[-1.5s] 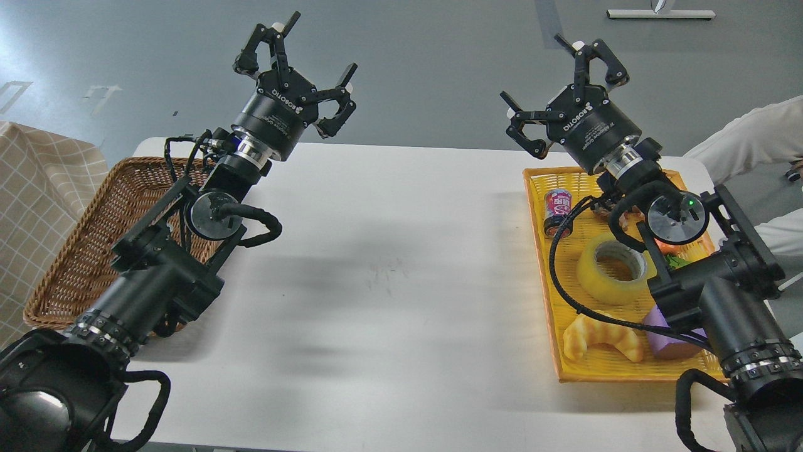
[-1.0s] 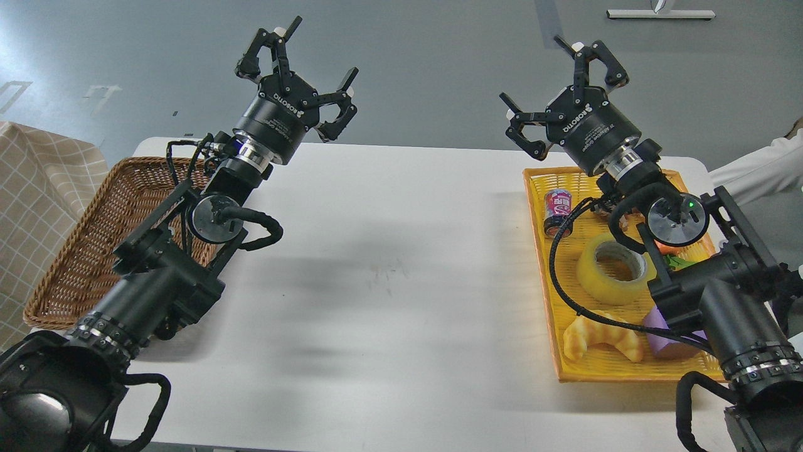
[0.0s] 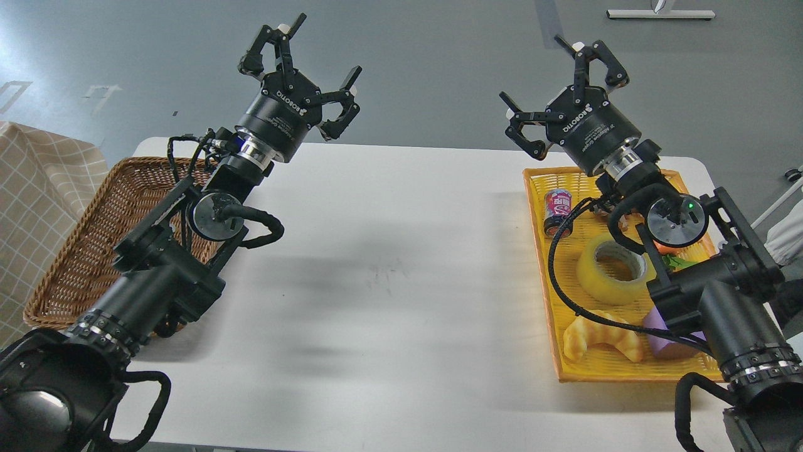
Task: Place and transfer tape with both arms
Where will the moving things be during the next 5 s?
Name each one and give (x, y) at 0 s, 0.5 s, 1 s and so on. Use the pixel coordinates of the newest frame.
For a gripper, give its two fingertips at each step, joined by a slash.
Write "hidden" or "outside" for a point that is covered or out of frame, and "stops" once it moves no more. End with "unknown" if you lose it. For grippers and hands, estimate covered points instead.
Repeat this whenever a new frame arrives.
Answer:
robot's right gripper: (558, 37)/(506, 88) (551, 35)/(499, 87) (551, 35)/(499, 87) (553, 29)/(501, 82) (551, 22)/(499, 76) (563, 27)/(515, 84) (564, 70)/(539, 132) (580, 117)/(592, 164) (606, 130)/(627, 172) (639, 160)/(687, 174) (637, 199)/(691, 202)

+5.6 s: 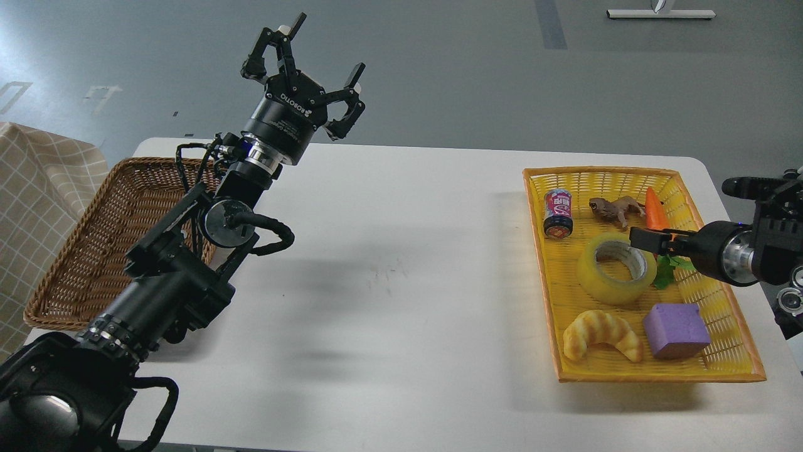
yellow tape roll: (616, 267) (616, 267) (616, 267) (617, 268) (614, 264) (585, 222) (535, 173) (448, 195) (401, 239) (418, 253) (419, 255)
robot's right gripper: (632, 231)/(683, 235) (626, 252)/(672, 256) (630, 262)/(663, 264) (626, 269)/(647, 270) (637, 269)/(637, 269) (631, 212)/(631, 212) (565, 169)/(565, 169) (470, 191)/(470, 191) (421, 232)/(421, 232) (437, 246)/(437, 246) (435, 249)/(442, 248)

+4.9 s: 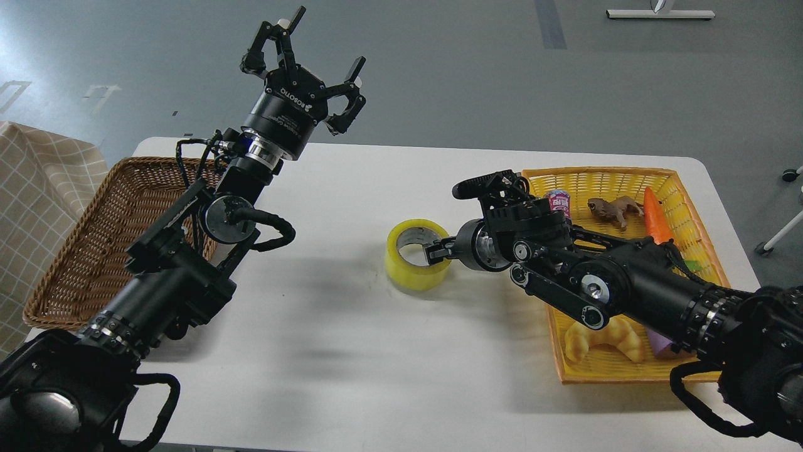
robot's left gripper: (301, 12)/(356, 56) (301, 14)/(356, 58) (302, 14)/(357, 58) (302, 12)/(357, 56) (298, 13)/(352, 58) (297, 12)/(352, 57) (297, 10)/(352, 55) (297, 2)/(352, 48) (293, 1)/(347, 48) (304, 9)/(356, 57) (344, 22)/(372, 78)
robot's right gripper: (437, 249)/(441, 248) (428, 254)/(447, 249) (407, 230)/(453, 220) (485, 168)/(533, 158) (555, 105)/(587, 132) (626, 13)/(609, 76) outside/(602, 44) (613, 0)/(547, 54) (570, 35)/(514, 88) (570, 34)/(514, 87) (573, 51)/(518, 102)

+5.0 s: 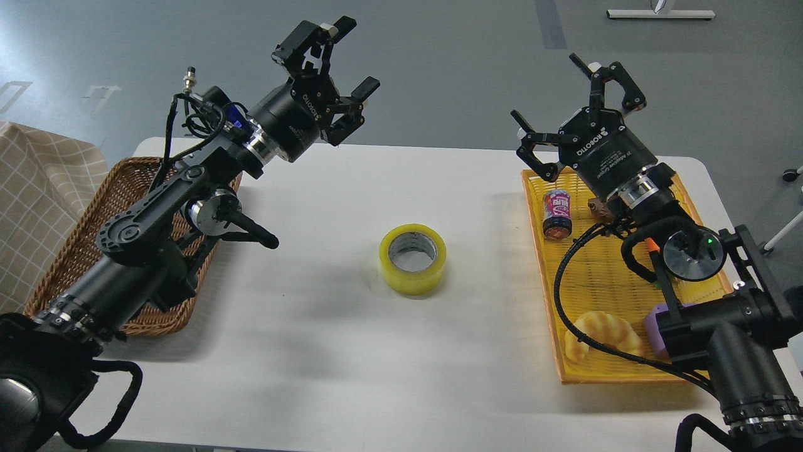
yellow tape roll: (413, 259) (413, 259) (413, 259) (413, 259) (413, 259) (413, 259) (413, 259) (413, 259) (413, 259) (416, 255) (382, 181)
robot's left gripper: (345, 22)/(372, 78) (373, 42)/(373, 89) (378, 73)/(362, 110) (393, 138)/(358, 145) (399, 212)/(361, 197) (407, 229)/(367, 210) (412, 236)/(371, 216) (413, 240)/(371, 222) (401, 251)/(393, 248) (403, 243)/(403, 243) (378, 181)/(378, 181)
robot's right gripper: (573, 52)/(518, 103) (603, 78)/(548, 125) (634, 93)/(576, 137) (641, 98)/(582, 140) (641, 100)/(583, 142) stops

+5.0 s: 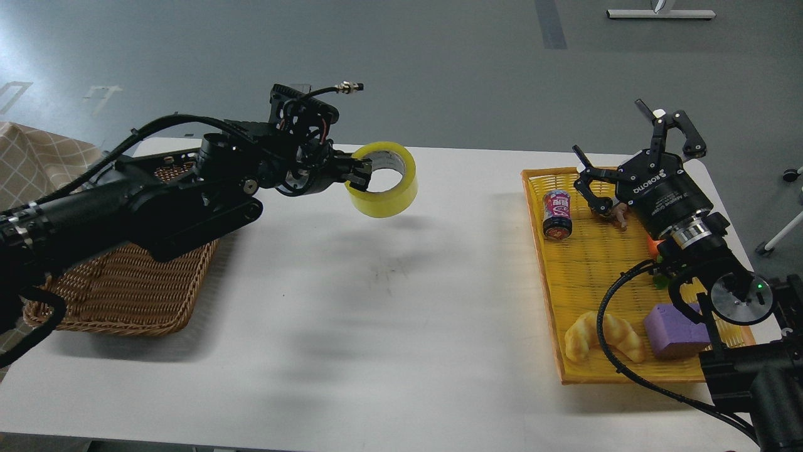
yellow tape roll: (381, 180) (305, 143) (227, 136) (175, 183) (150, 214) (134, 237) (137, 247) (139, 257) stops
robot's left gripper: (377, 179)/(377, 179) (296, 113)/(296, 113) (208, 115)/(208, 115) (148, 165)/(148, 165) (128, 199)/(128, 199) (113, 223)/(113, 223) (112, 236)/(112, 236) (115, 247)/(115, 247) (132, 242)/(98, 238) (146, 179)/(107, 185) outside/(145, 26)
robot's right gripper: (639, 105)/(581, 145) (636, 99)/(578, 140) (628, 101)/(570, 142) (622, 103)/(564, 144) (619, 105)/(562, 146) (618, 107)/(562, 148) (618, 109)/(561, 149) (617, 110)/(560, 150) (617, 109)/(561, 150) (617, 109)/(561, 150) (622, 88)/(564, 130)

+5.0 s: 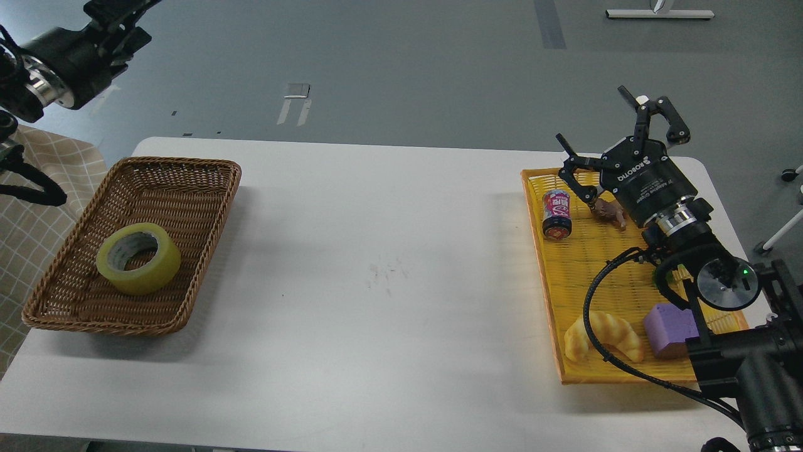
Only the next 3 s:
robot's left gripper: outside/(141, 30) outside outside outside/(356, 3) outside/(340, 21) outside/(337, 24) outside/(333, 27)
robot's right gripper: (622, 89)/(564, 132) (631, 40)/(568, 88) (634, 25)/(573, 73) (619, 33)/(559, 79) (583, 44)/(529, 92) (576, 42)/(522, 90) (579, 38)/(523, 87)

